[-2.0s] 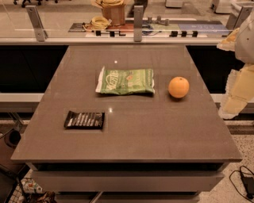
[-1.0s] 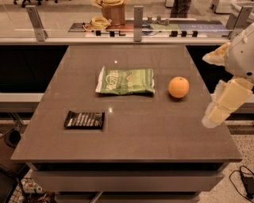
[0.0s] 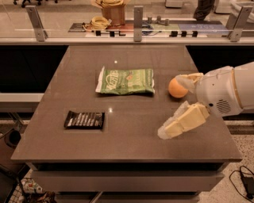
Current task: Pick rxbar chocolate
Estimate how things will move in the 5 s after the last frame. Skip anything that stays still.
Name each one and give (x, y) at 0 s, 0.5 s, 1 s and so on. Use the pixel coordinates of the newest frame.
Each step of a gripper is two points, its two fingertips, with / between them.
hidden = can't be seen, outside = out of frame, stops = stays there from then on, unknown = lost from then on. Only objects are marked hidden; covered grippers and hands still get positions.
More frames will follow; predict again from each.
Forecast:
robot gripper: (176, 78)/(160, 135) (173, 76)/(155, 132) (168, 76)/(149, 130) (152, 81)/(131, 133) (139, 86)/(118, 137) (128, 88)/(106, 138) (116, 89)/(94, 140) (107, 93)/(83, 142) (96, 99)/(74, 140) (86, 109)/(78, 126) (81, 114)/(79, 119)

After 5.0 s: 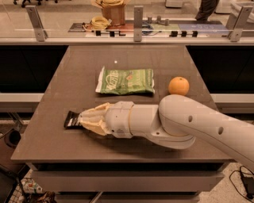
black rxbar chocolate bar: (85, 121) (85, 121) (85, 121) (85, 121) (85, 121) (84, 121) (82, 121) (81, 125) (81, 125) (82, 122) (86, 111)
robot gripper: (81, 114)/(79, 119) (89, 103)/(73, 135) (94, 97)/(71, 145) (96, 94)/(71, 148) (94, 95)/(71, 148) (88, 103)/(71, 146) (82, 107)/(69, 143) (78, 114)/(69, 137) (77, 114)/(70, 133) (78, 111)/(71, 127) (81, 100)/(75, 116)

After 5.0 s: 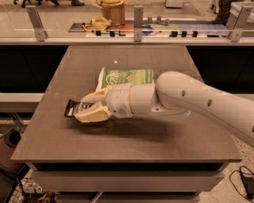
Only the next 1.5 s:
black rxbar chocolate bar: (86, 111) (92, 98) (101, 84) (107, 74)
robot gripper: (81, 100)/(75, 116) (87, 88)/(81, 103) (96, 73)/(89, 89) (102, 62)/(96, 80)

